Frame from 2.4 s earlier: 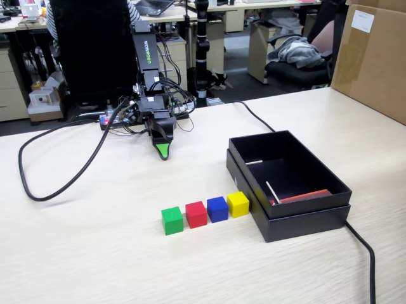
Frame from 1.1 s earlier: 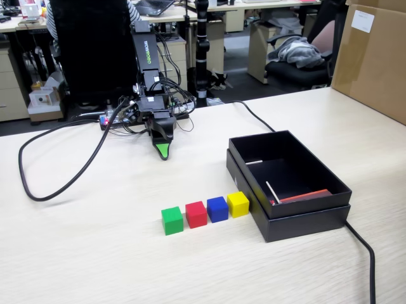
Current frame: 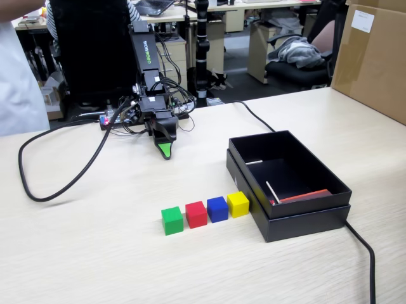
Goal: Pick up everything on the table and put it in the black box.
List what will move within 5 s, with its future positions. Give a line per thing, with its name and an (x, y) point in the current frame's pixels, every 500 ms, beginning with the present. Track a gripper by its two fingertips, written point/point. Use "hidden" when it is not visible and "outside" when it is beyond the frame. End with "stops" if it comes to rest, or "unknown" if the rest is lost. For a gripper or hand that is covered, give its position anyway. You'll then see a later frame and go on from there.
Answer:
green cube: (173, 221) (173, 221) (173, 221) (173, 221) (173, 221) (173, 221) (173, 221) (173, 221) (171, 212) (168, 197) (185, 185)
black robot gripper: (168, 159)/(173, 141) (167, 155)/(171, 142) (165, 150)/(170, 143) (162, 146)/(167, 144) (150, 147)/(148, 148) (137, 154)/(134, 156) (143, 174)/(141, 179) (158, 203)/(159, 211) (165, 206)/(167, 215) (166, 196)/(167, 206) (182, 186)/(187, 195)

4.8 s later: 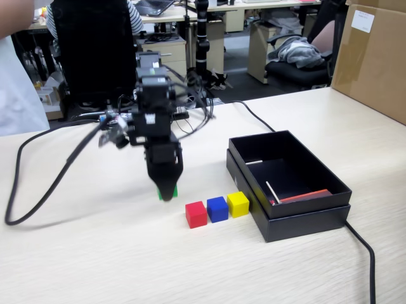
green cube: (167, 187) (212, 180) (257, 173) (275, 170) stops
red cube: (196, 215) (196, 215) (196, 215) (196, 215) (196, 215) (196, 215) (196, 215) (194, 209) (215, 143) (240, 141) (259, 160)
black robot gripper: (166, 189)/(167, 200) (206, 180)/(217, 187) (246, 171)/(267, 173) (240, 174)/(259, 175) (204, 184)/(214, 187) (183, 194)/(187, 198) (190, 207)/(195, 216) (191, 209)/(195, 222) (207, 149)/(218, 155) (232, 146)/(247, 153) (252, 162)/(269, 170)

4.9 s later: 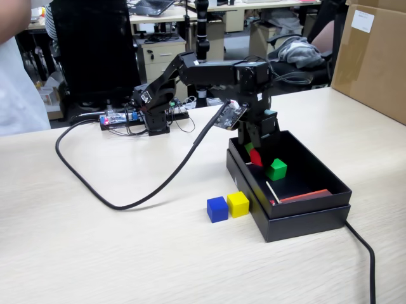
red cube: (260, 156) (257, 169) stops
blue cube: (218, 210) (218, 210) (218, 210) (218, 210) (217, 207) (224, 185) (272, 134) (276, 152) (277, 156) stops
yellow cube: (238, 205) (238, 205) (238, 205) (238, 205) (238, 205) (238, 205) (238, 205) (238, 205) (238, 205) (236, 202) (234, 189)
black robot gripper: (254, 158)/(269, 167) (246, 154)/(268, 158) (233, 161)/(256, 166) (219, 185)/(237, 197) (207, 204)/(221, 220) (218, 186)/(229, 196) (263, 134)/(285, 138) (263, 144)/(293, 145) (229, 160)/(251, 164) (224, 182)/(239, 190) (227, 191)/(238, 202)

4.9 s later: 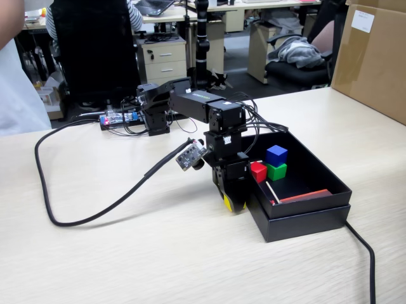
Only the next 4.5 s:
yellow cube: (235, 199) (232, 147) (266, 132) (264, 155) (263, 157) (263, 159) stops
black robot gripper: (228, 200)/(238, 212) (223, 153)/(236, 159) (258, 136)/(272, 143) (256, 154)/(270, 163) (228, 151)/(238, 153) (200, 148)/(205, 142) (177, 147)/(179, 135) (175, 151)/(178, 137) (173, 156)/(176, 139) (172, 158)/(175, 141)

